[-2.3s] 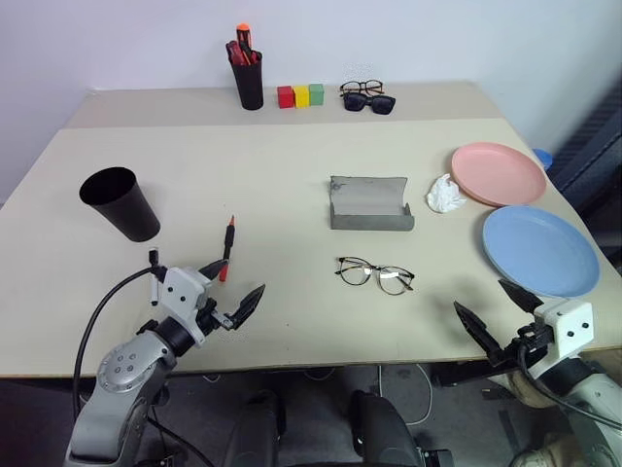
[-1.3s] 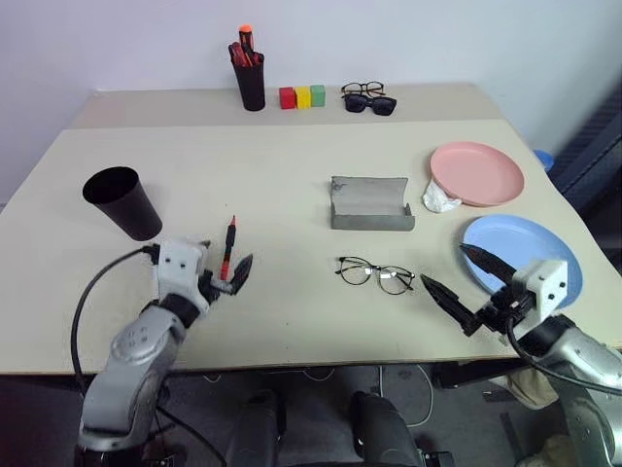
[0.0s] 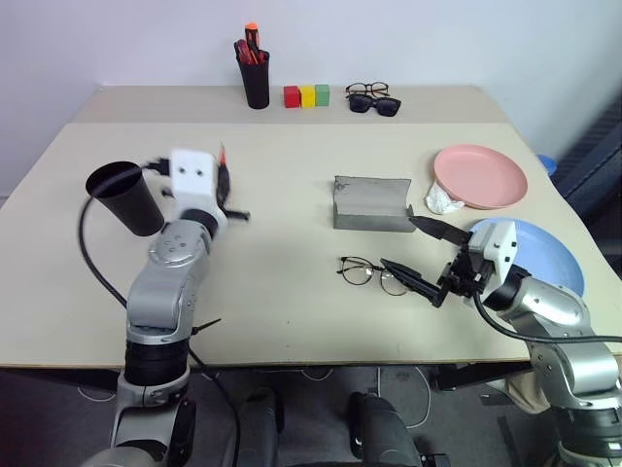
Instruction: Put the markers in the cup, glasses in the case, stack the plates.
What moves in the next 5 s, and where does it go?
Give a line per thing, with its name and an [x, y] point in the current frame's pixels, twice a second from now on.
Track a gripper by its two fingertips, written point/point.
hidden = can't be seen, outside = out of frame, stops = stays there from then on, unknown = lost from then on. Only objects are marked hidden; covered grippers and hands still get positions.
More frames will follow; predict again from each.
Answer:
red and black marker: [222, 179] [128, 112] [98, 117] [100, 163] [101, 199] [101, 199] [101, 199] [103, 198] stops
white marker with black cap: hidden [158, 270] [157, 270] [153, 273] [151, 274] [186, 249] [188, 168] [103, 105] hidden hidden hidden
left gripper: [219, 162]/[224, 162] [120, 98]/[126, 97] [93, 114]/[107, 113] [106, 187]/[137, 187] [122, 248]/[157, 247] [178, 232]/[188, 232] [184, 157]/[194, 157] [113, 98]/[121, 99] [203, 128]/[214, 139] [293, 158]/[306, 178] [340, 201]/[346, 217]
right gripper: [380, 259]/[408, 218] [349, 242]/[372, 199] [336, 237]/[357, 194] [335, 240]/[356, 196] [334, 240]/[354, 196] [335, 236]/[357, 192] [337, 230]/[362, 186] [340, 224]/[366, 181] [359, 232]/[388, 193] [377, 241]/[410, 204] [420, 264]/[462, 234]

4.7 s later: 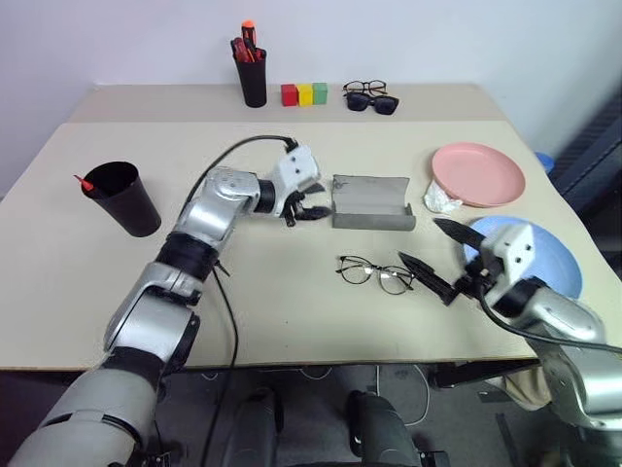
gray glasses case: [372, 203] [376, 207] [363, 210] [324, 238] [330, 251] [328, 248] [326, 248] stops
thin-framed eyeglasses: [376, 275] [378, 275] [378, 275] [379, 279] [385, 291] [384, 291] stops
left gripper: [325, 188]/[332, 211] [351, 210]/[355, 221] [344, 221]/[346, 228] [297, 255]/[300, 262] [307, 275]/[310, 282] [304, 249]/[304, 290] [282, 257]/[284, 298] [251, 290]/[258, 334] [243, 315]/[249, 364] [247, 305]/[247, 353] [250, 306]/[250, 354]
right gripper: [398, 252]/[433, 219] [434, 271]/[481, 244] [447, 283]/[496, 256] [442, 285]/[487, 255] [442, 302]/[483, 271] [438, 302]/[472, 265] [420, 301]/[439, 256] [395, 307]/[398, 260] [378, 306]/[378, 259] [380, 304]/[379, 259] [380, 288]/[379, 272]

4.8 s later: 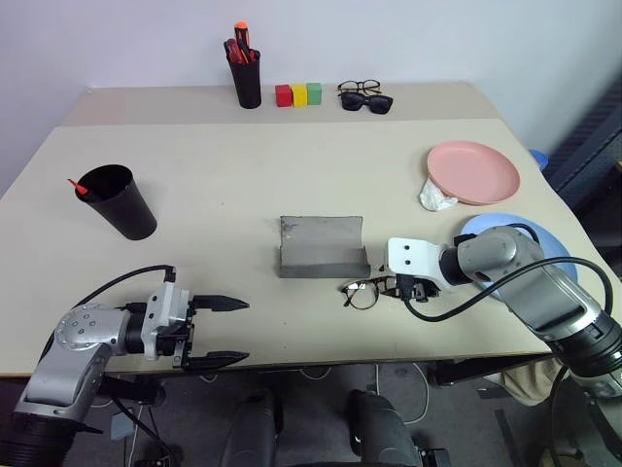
red and black marker: [100, 200] [100, 200] [100, 200] [97, 201] [96, 201] [99, 200] [107, 196] [115, 192] stops
gray glasses case: [323, 248] [323, 248] [324, 248] [322, 248] [322, 248] [323, 248] [328, 251] [334, 253] [337, 260] stops
thin-framed eyeglasses: [379, 289] [380, 289] [377, 295] [306, 216] [317, 225] [323, 258] [328, 258] [332, 258] hidden hidden hidden
blue plate: [518, 259] [518, 259] [519, 259] [516, 257] [516, 257] [518, 258] [524, 263] [531, 268] stops
pink plate: [473, 173] [473, 173] [474, 173] [471, 172] [471, 171] [473, 172] [481, 175] [488, 178] stops
crumpled white tissue: [436, 196] [436, 196] [437, 196] hidden [434, 195] [436, 195] [442, 197] [449, 199] stops
left gripper: [250, 306]/[250, 354] [250, 306]/[251, 354] [250, 309]/[252, 357] [256, 305]/[259, 352] [252, 307]/[257, 355] [252, 276]/[262, 319] [281, 254]/[289, 281] [311, 232]/[315, 243] [330, 241]/[331, 246] [369, 240]/[374, 264] [405, 225]/[416, 268]
right gripper: [380, 293]/[378, 270] [379, 281]/[380, 276] [377, 287]/[379, 282] [310, 210]/[312, 204] [318, 218]/[320, 212] [323, 245]/[330, 211] [356, 260]/[372, 224] [389, 274]/[414, 238] [422, 264]/[456, 234] [450, 265]/[486, 245] [475, 274]/[499, 263]

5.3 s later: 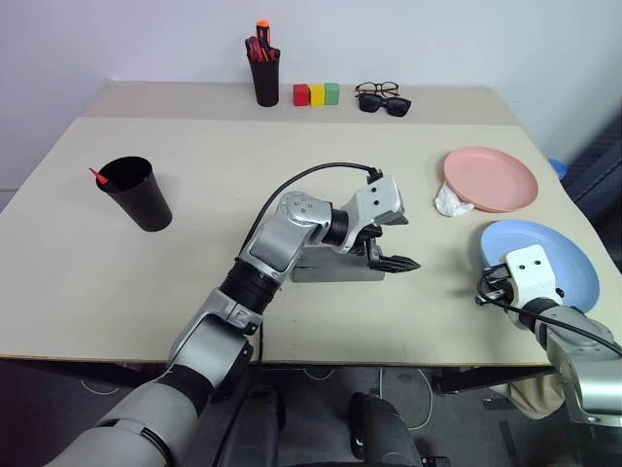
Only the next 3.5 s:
red and black marker: [120, 192] [111, 196] [97, 202] [98, 202] [97, 202] [99, 201] [101, 200] [105, 198]
gray glasses case: [338, 265] [332, 265] [324, 265] [325, 265] stops
blue plate: [539, 268] [565, 193] [497, 156] [474, 167] [473, 166] [475, 167] [476, 168] [480, 169]
pink plate: [491, 179] [483, 176] [472, 171] [473, 172] [472, 171] [474, 172] [475, 173] [478, 174]
crumpled white tissue: [452, 201] [445, 198] [435, 195] [436, 195] [433, 195] [455, 186] [476, 177] [499, 171]
left gripper: [408, 223]/[421, 266] [406, 225]/[425, 268] [371, 221]/[394, 259] [345, 212]/[373, 246] [338, 208]/[366, 239] [327, 205]/[357, 234] [316, 202]/[348, 230] [287, 210]/[321, 233]
right gripper: [490, 271]/[497, 268] [509, 199]/[515, 196] [450, 163]/[463, 156] [417, 175]/[456, 157] [419, 207]/[448, 194] [433, 191]/[460, 178] [447, 175]/[472, 162] [456, 199]/[478, 186]

